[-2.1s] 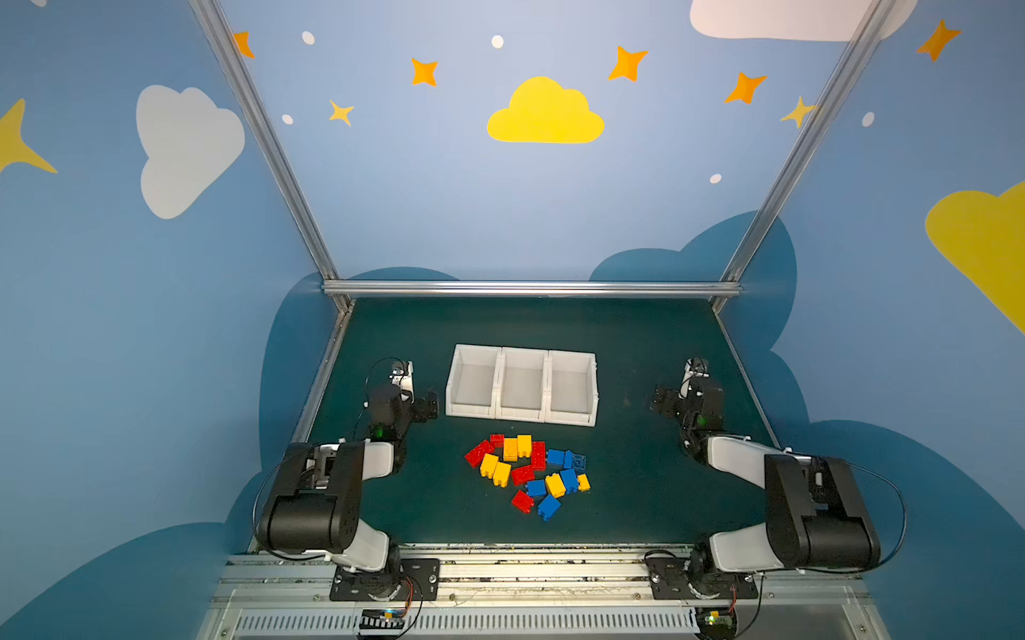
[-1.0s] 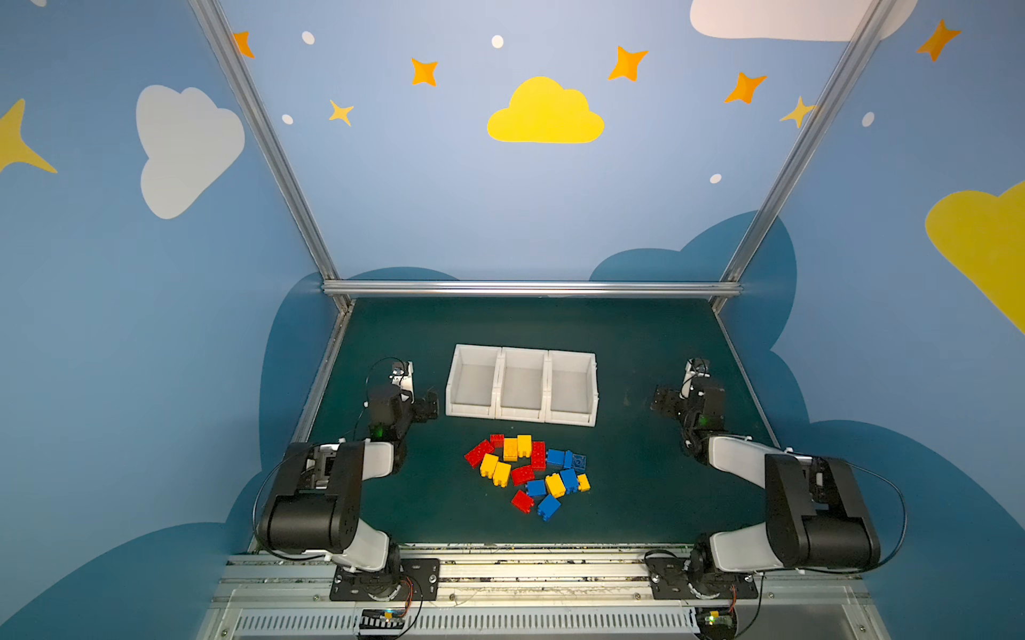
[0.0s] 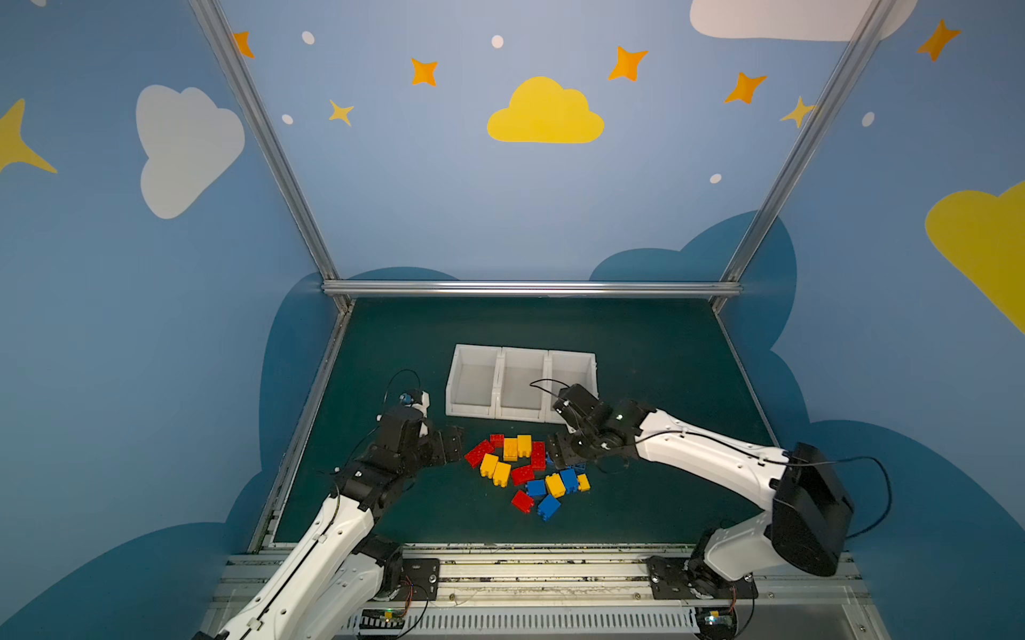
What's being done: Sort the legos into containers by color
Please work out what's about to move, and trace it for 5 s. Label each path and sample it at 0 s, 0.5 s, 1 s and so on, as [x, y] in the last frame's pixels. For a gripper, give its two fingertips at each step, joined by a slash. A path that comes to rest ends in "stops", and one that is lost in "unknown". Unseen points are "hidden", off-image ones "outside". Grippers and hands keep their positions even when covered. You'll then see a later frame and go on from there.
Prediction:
yellow lego brick: [524, 445] [524, 445] [524, 446] [524, 446] [526, 446] [529, 445] [530, 445] hidden [576, 396] stops
left gripper: [460, 430]/[458, 459] [458, 443]/[461, 472] [458, 445]/[462, 473] [458, 448]/[463, 475] stops
right gripper: [549, 438]/[556, 467] [519, 430]/[527, 453] [517, 435]/[530, 451] [515, 439]/[533, 450] [517, 439]/[534, 449] [520, 439]/[536, 447] [539, 417]/[551, 428] [567, 386]/[576, 399] [568, 389]/[581, 398] stops

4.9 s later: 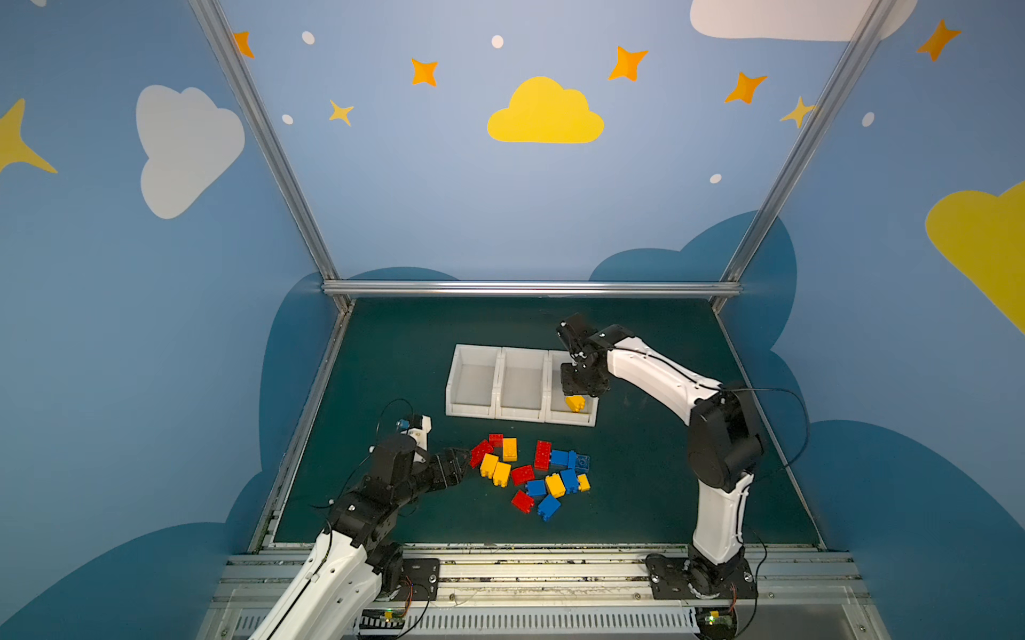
small red lego brick: [497, 440] [497, 440] hidden hidden hidden hidden hidden hidden hidden hidden [516, 398]
left gripper: [461, 451]/[464, 480] [487, 440]/[485, 472] [501, 435]/[497, 461] [503, 437]/[497, 453] [502, 437]/[494, 451] [500, 437]/[494, 450] [502, 436]/[496, 447] [518, 403]/[514, 416] [524, 384]/[520, 397] [527, 384]/[523, 398] [527, 384]/[522, 406]
right gripper: [564, 381]/[580, 398] [597, 395]/[601, 418] [613, 419]/[615, 445] [616, 425]/[618, 449] [616, 425]/[618, 449] [615, 423]/[617, 448] [615, 422]/[617, 448] [619, 421]/[619, 447] [622, 423]/[622, 449] stops

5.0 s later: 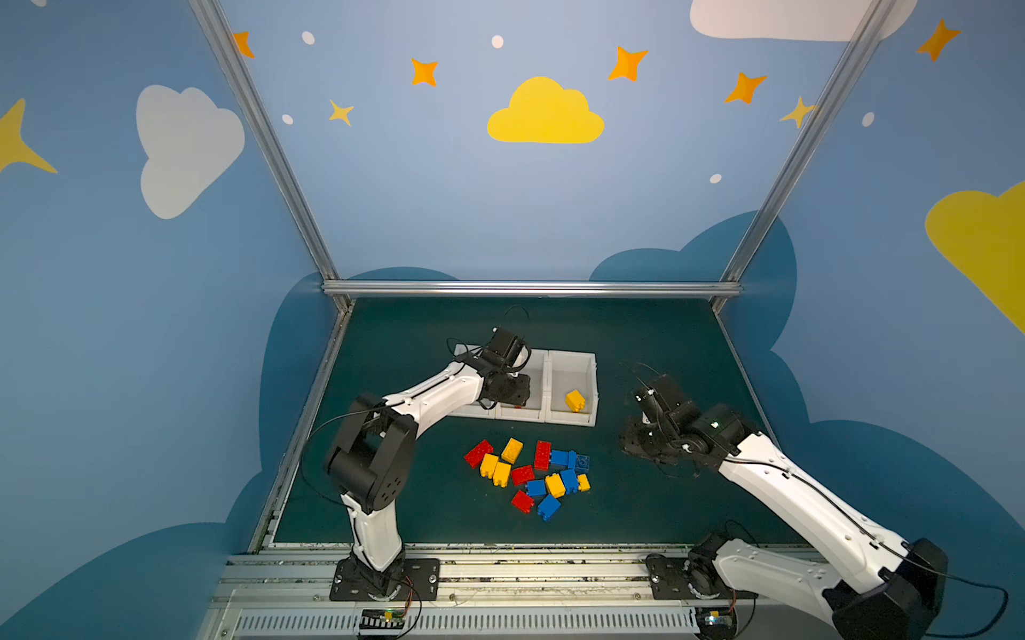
left gripper: [527, 384]/[522, 406] [511, 405]/[505, 429] [489, 427]/[484, 456] [485, 432]/[482, 461] [485, 432]/[482, 461] [485, 434]/[482, 462] [485, 434]/[482, 462] [485, 434]/[482, 462] [481, 435]/[479, 464] [471, 443]/[471, 472] [465, 449]/[466, 478]
right gripper: [626, 427]/[626, 454] [617, 433]/[617, 460] [585, 442]/[589, 467] [569, 440]/[578, 464] [563, 442]/[576, 464] [562, 446]/[575, 464] [562, 450]/[575, 465] [562, 453]/[575, 465] [559, 443]/[569, 455] [531, 402]/[539, 416] [493, 387]/[501, 399]

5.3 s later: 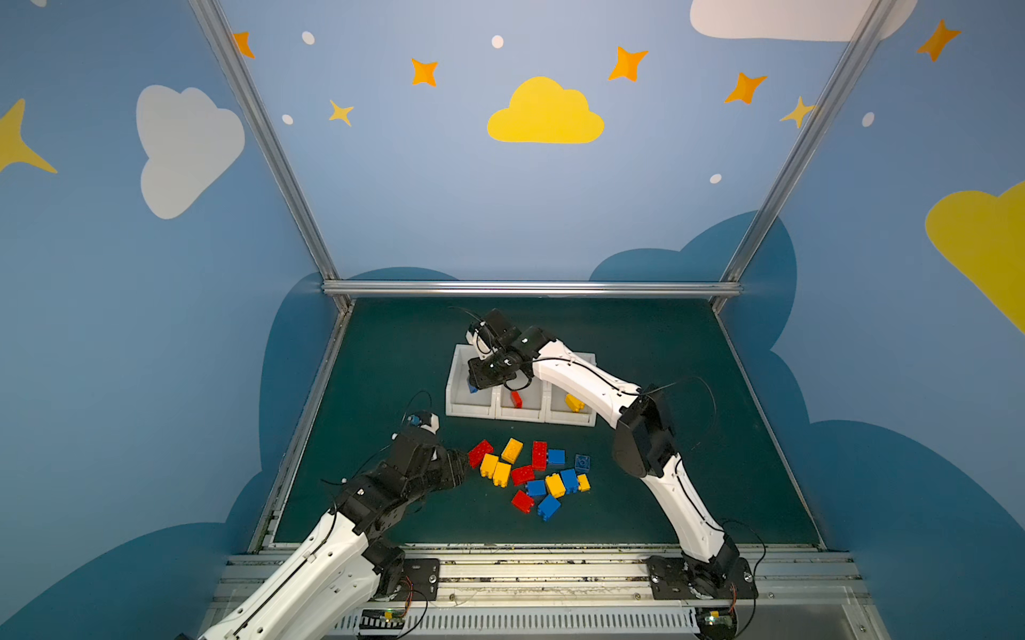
long red lego brick: [479, 453] [479, 453] [479, 453] [479, 453] [479, 453] hidden [479, 456] [481, 452] hidden [528, 394] [528, 396]
left gripper: [461, 453]/[463, 482] [466, 455]/[466, 483] [471, 456]/[469, 485] [477, 456]/[473, 483] [484, 453]/[477, 476] [488, 453]/[480, 474] [490, 453]/[478, 465] [490, 448]/[479, 459] [517, 412]/[508, 425] [536, 386]/[529, 398] [536, 383]/[527, 400]
right gripper: [471, 378]/[479, 389] [502, 389]/[509, 405] [534, 401]/[539, 422] [564, 413]/[568, 438] [582, 421]/[584, 446] [584, 421]/[586, 446] [587, 421]/[589, 446] [592, 422]/[592, 448] [614, 436]/[612, 463] [634, 450]/[631, 478] [638, 453]/[635, 482]

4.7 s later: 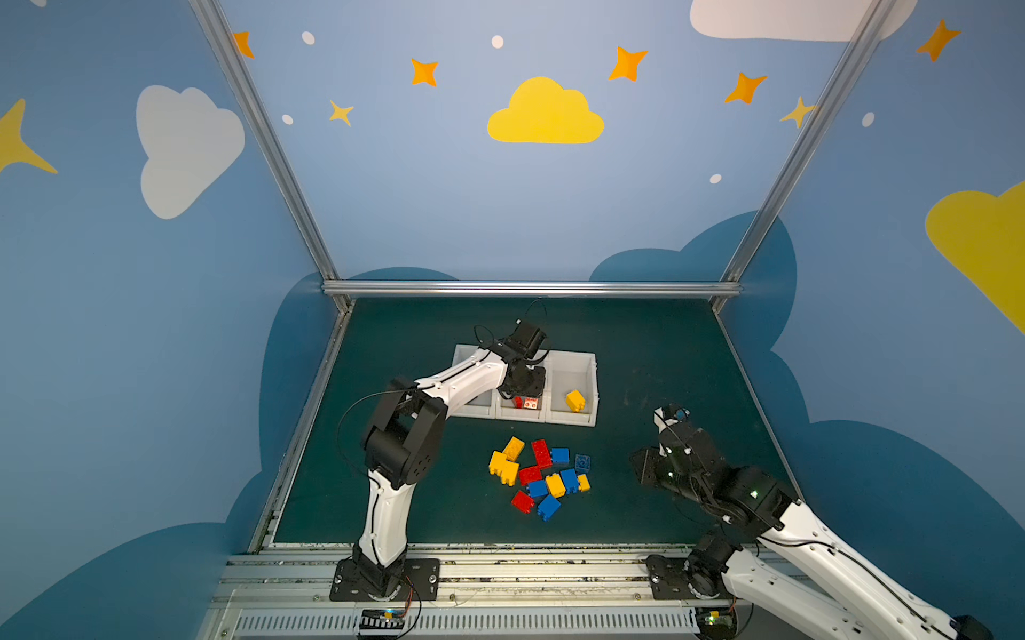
small blue lego brick: [583, 464] [583, 464] [583, 464] [583, 464] [583, 464] [584, 463] hidden hidden hidden [482, 382] [480, 388]
left gripper: [536, 386]/[527, 397] [536, 381]/[527, 402] [516, 400]/[511, 426] [490, 431]/[487, 458] [480, 442]/[478, 470] [478, 443]/[477, 472] [476, 444]/[476, 472] [474, 445]/[474, 473] [463, 447]/[465, 476] [458, 451]/[461, 480] [457, 453]/[461, 482]
right gripper: [639, 453]/[636, 482] [637, 453]/[634, 482] [618, 453]/[618, 482] [590, 441]/[594, 466] [579, 449]/[591, 466] [578, 455]/[591, 466] [574, 436]/[583, 448] [563, 387]/[569, 400] [533, 369]/[539, 381] [493, 373]/[500, 384] [474, 365]/[484, 381]

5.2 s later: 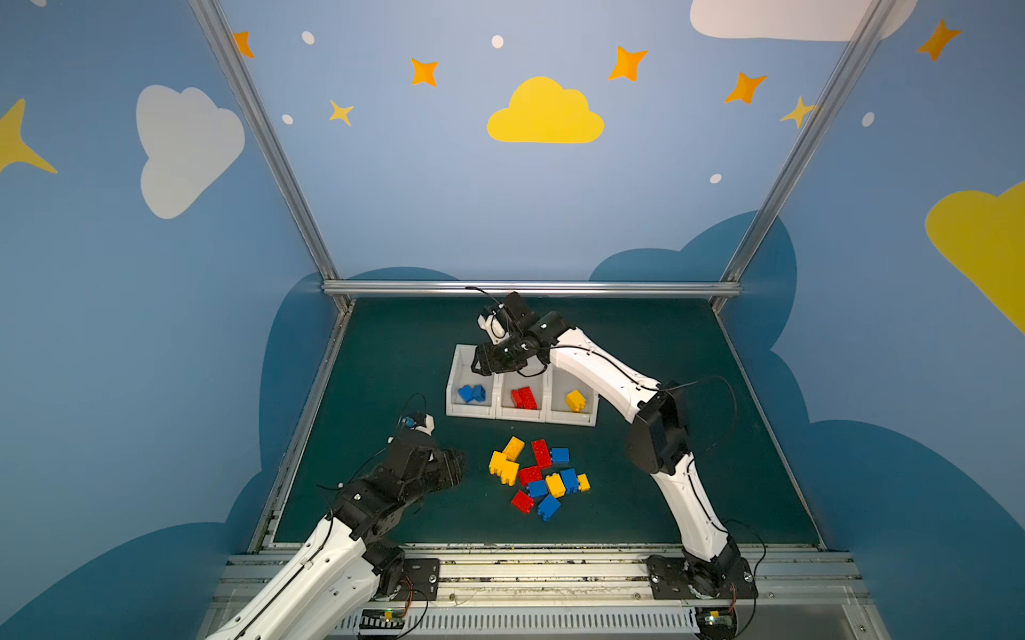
yellow lego brick: [497, 464] [497, 464] [497, 464] [497, 464] [495, 464] [489, 466] hidden hidden hidden [564, 396] [564, 397]
left gripper: [458, 453]/[461, 482] [478, 452]/[477, 480] [497, 450]/[492, 476] [507, 448]/[499, 470] [501, 454]/[491, 472] [497, 459]/[484, 472] [507, 442]/[498, 456] [537, 409]/[531, 424] [570, 380]/[563, 395] [572, 378]/[566, 398] [561, 386]/[554, 410]
right gripper: [472, 358]/[484, 378] [530, 392]/[537, 415] [575, 418]/[579, 444] [583, 424]/[585, 450] [583, 424]/[585, 450] [585, 426]/[586, 451] [598, 427]/[598, 453] [620, 436]/[618, 463] [638, 448]/[635, 476] stops

